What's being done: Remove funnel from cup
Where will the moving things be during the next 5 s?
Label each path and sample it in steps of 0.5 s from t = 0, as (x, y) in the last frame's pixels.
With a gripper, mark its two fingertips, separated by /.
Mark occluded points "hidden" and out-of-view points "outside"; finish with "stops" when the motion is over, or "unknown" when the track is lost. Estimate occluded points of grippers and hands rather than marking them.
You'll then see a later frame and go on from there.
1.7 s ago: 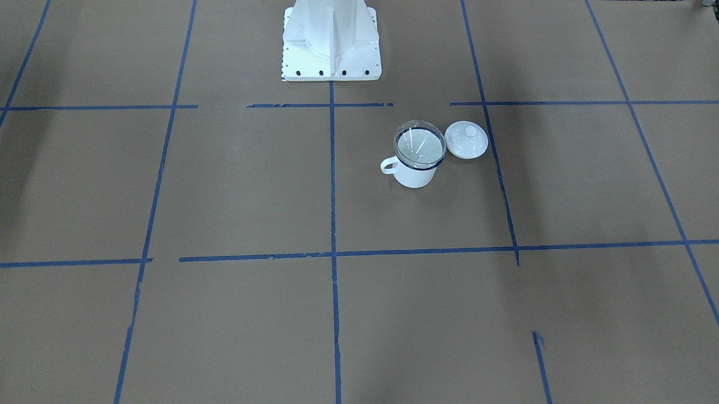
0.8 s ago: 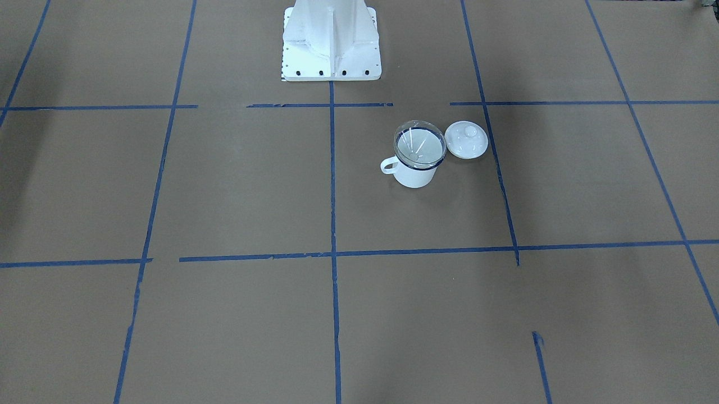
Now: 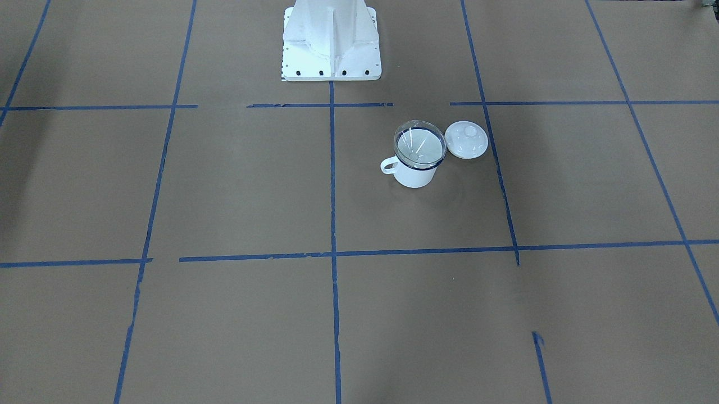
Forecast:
clear plastic funnel: (419, 146) (419, 146) (419, 146) (419, 146) (419, 146) (419, 146) (422, 148) (433, 133) (445, 161) (458, 229) (473, 272)
robot's left gripper: outside (678, 167)/(632, 151) (501, 158)/(461, 152) (422, 144)/(384, 146) (415, 149)/(384, 152) (410, 152)/(388, 155) (400, 153)/(399, 153) (405, 125)/(404, 125) (424, 140)/(422, 140) (455, 249)/(454, 250) (489, 310)/(489, 311)

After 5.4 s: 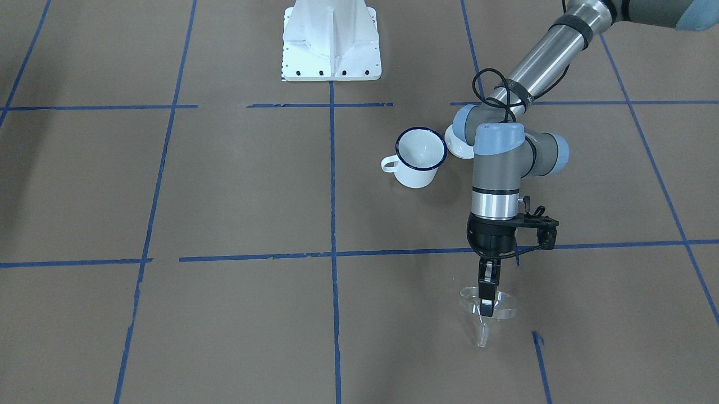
robot's left gripper: (487, 313)/(487, 315) (489, 298)/(479, 312) (494, 251)/(467, 259) (521, 179)/(482, 177) (528, 141)/(491, 140) (503, 131)/(467, 132) (488, 130)/(455, 132) (485, 132)/(456, 133) (484, 133)/(455, 134) (475, 136)/(460, 136) (478, 133)/(465, 133)

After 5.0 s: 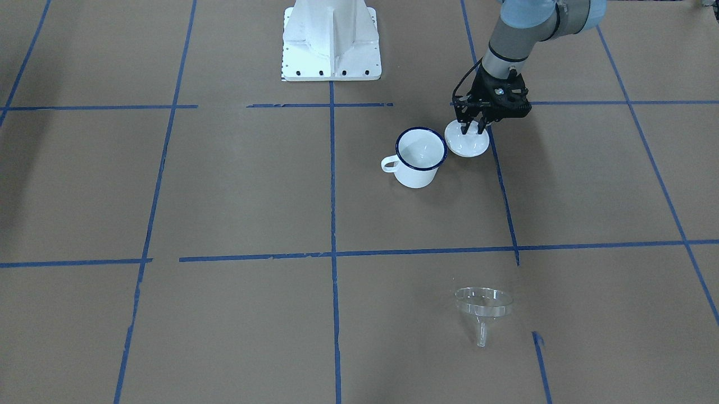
white round lid: (466, 138) (489, 121) (459, 134) (429, 147) (422, 147) stops
robot's left gripper: (478, 133)/(465, 133) (505, 114)/(491, 113) (464, 117)/(448, 118) (442, 142)/(426, 143) (434, 139)/(418, 141) stops

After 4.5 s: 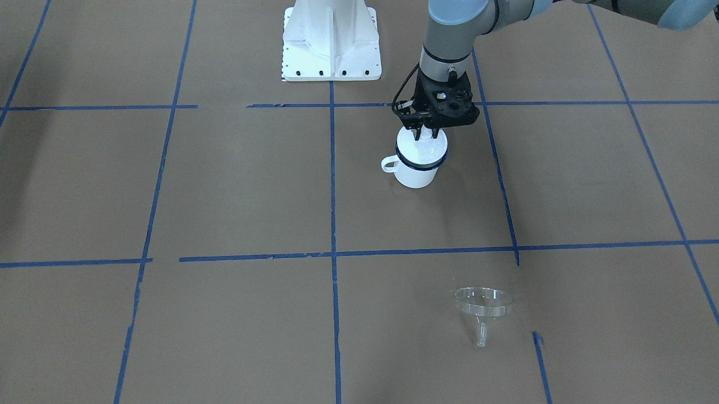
robot's left gripper: (433, 137)/(418, 138) (434, 138)/(419, 140) (433, 138)/(418, 140) (443, 135)/(409, 139) (449, 130)/(408, 133) (536, 145)/(488, 138) (718, 149)/(664, 137) outside outside stops

